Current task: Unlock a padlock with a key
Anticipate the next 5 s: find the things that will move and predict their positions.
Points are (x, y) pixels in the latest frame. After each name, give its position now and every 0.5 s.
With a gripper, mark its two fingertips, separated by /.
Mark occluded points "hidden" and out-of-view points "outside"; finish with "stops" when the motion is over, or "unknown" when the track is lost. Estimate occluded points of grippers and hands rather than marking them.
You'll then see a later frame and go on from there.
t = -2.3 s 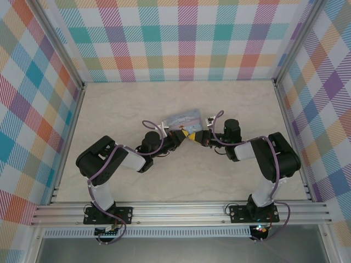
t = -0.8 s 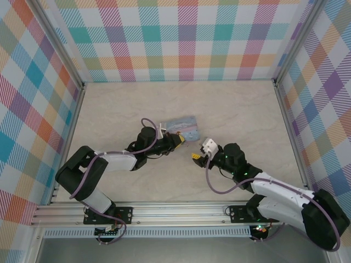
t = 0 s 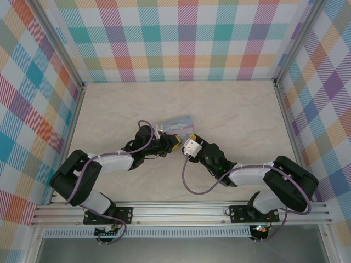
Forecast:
robot's right gripper: (185, 143)/(191, 135) (183, 146)/(189, 139) (183, 147)/(187, 143) (182, 145)/(184, 142) (183, 144)/(183, 143) (182, 146)/(182, 146) (181, 147)/(182, 147) (181, 148)/(184, 146) (184, 155)/(189, 148) (182, 149)/(186, 142) (180, 144)/(182, 140)

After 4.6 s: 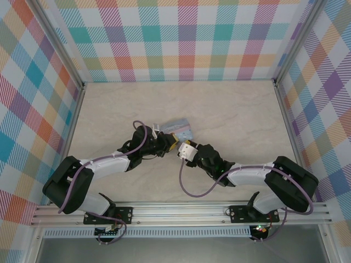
robot's right gripper: (181, 148)/(185, 142) (180, 144)/(182, 141) (180, 143)/(181, 142) (180, 142)/(181, 140) (179, 142)/(180, 142) (181, 142)/(181, 142) (181, 144)/(181, 144) (182, 144)/(182, 144) (189, 144)/(195, 140) (183, 153)/(190, 144) (182, 152)/(188, 143)

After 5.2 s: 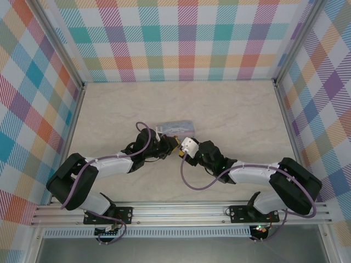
light blue cartoon tin box: (177, 133) (177, 133) (177, 133) (178, 134) (179, 135) (179, 137) (179, 138) (178, 137) (174, 135) (169, 133) (168, 133)
small blue padlock: (178, 142) (178, 142) (178, 142) (179, 141) (179, 143) (178, 151) (177, 153) (177, 153) (176, 152) (174, 150) (173, 150)
small silver key: (181, 148) hidden hidden (182, 147) (182, 148) (180, 156) (181, 158) (182, 158) (180, 157) (179, 155) (178, 154)
robot's left gripper: (178, 142)/(179, 141) (179, 142)/(179, 141) (178, 142)/(179, 141) (180, 140)/(181, 140) (180, 142)/(181, 141) (177, 150)/(178, 150) (171, 153)/(177, 149) (148, 142)/(160, 134) (149, 138)/(161, 130) (142, 132)/(156, 125) (141, 122)/(154, 115)
robot's right gripper: (181, 149)/(187, 141) (181, 148)/(183, 144) (182, 146)/(182, 146) (183, 144)/(183, 144) (182, 145)/(185, 143) (191, 143)/(199, 138) (196, 142)/(208, 138) (193, 142)/(207, 140) (180, 131)/(193, 131) (176, 124)/(188, 121) (179, 152)/(186, 146)

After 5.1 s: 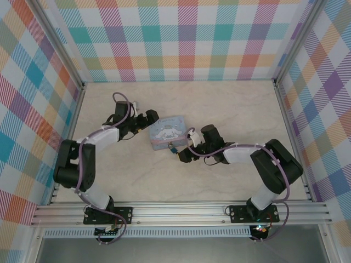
small blue padlock: (173, 150) (173, 149) (173, 148) (175, 147) (180, 145) stops
small silver key: (178, 154) hidden hidden hidden hidden hidden hidden (188, 148) (188, 148) stops
robot's left gripper: (143, 123)/(157, 116) (149, 123)/(161, 117) (148, 124)/(161, 118) (148, 128)/(160, 121) (144, 132)/(157, 126) (138, 125)/(152, 119) (149, 121)/(163, 116) (166, 126)/(180, 122) (163, 132)/(178, 127) stops
robot's right gripper: (178, 154)/(185, 148) (174, 152)/(181, 146) (173, 150)/(178, 146) (174, 148)/(176, 146) (182, 145)/(183, 144) (183, 146)/(187, 143) (189, 148)/(198, 141) (187, 147)/(194, 143) (186, 146)/(191, 143) (185, 144)/(188, 143) (183, 145)/(186, 144)

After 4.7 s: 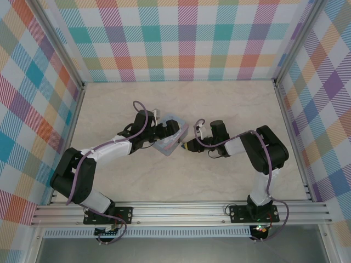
small blue padlock: (183, 145) (182, 146) (182, 146) (182, 146) (182, 145) (182, 144) (182, 143) (181, 138) (181, 135) (183, 133) (188, 130)
small silver key: (187, 149) (185, 151) (184, 152) (185, 152) (184, 151) (184, 150) (183, 149) (182, 144) (181, 141) (184, 139) (188, 136)
robot's right gripper: (185, 144)/(188, 143) (183, 146)/(185, 145) (185, 146)/(185, 146) (185, 145)/(185, 145) (186, 143)/(186, 143) (185, 143)/(185, 143) (185, 142)/(185, 142) (184, 136)/(184, 136) (184, 134)/(184, 134) (184, 132)/(184, 132) (188, 129)/(189, 129)

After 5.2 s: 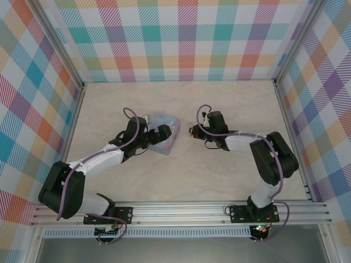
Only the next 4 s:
small blue padlock: (190, 129) (200, 147) (199, 157) (191, 167) (193, 167) stops
small silver key: (190, 135) (202, 154) (201, 163) (192, 174) stops
robot's left gripper: (153, 135)/(168, 129) (146, 125)/(161, 119) (144, 120)/(160, 115) (117, 129)/(135, 122) (115, 139)/(134, 131) (107, 137)/(126, 129) (97, 141)/(117, 134) (99, 142)/(119, 137) (108, 136)/(127, 133)
robot's right gripper: (193, 129)/(193, 129) (203, 147)/(203, 147) (202, 157)/(202, 157) (193, 166)/(194, 166) (195, 166)/(199, 166) (208, 141)/(221, 140) (237, 128)/(256, 131) (232, 126)/(251, 126) (234, 126)/(252, 126)

